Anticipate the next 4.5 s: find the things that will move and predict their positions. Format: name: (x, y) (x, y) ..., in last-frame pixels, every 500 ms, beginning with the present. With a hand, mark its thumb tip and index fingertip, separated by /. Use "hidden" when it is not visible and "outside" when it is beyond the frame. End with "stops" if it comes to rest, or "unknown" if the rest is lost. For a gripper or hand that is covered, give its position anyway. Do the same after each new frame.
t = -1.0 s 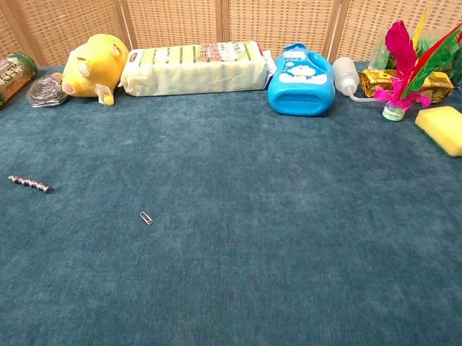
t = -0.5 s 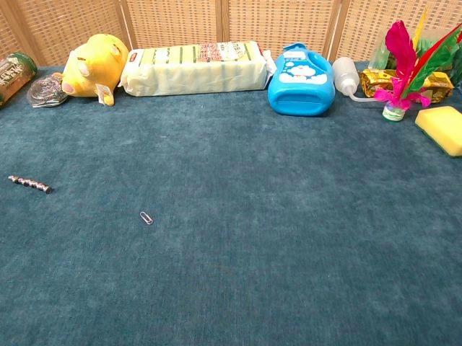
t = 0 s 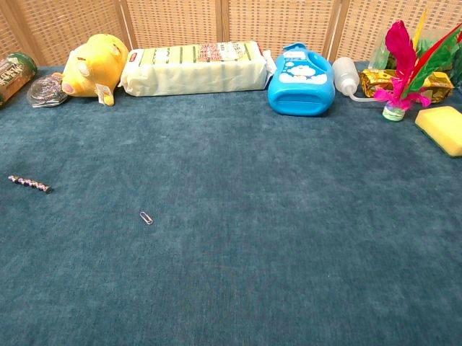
silver beaded metal rod: (30, 184) (30, 184) (30, 184) (30, 184) (30, 184) (30, 184) (31, 183) (38, 180) (39, 162) (51, 145)
left robot hand: outside outside (1, 183)/(7, 168) (6, 184)/(20, 169) (13, 184)/(26, 170) (14, 185)/(23, 174) (17, 184)/(25, 175) (23, 178)/(29, 172) (23, 157)/(28, 151) (34, 136)/(41, 130)

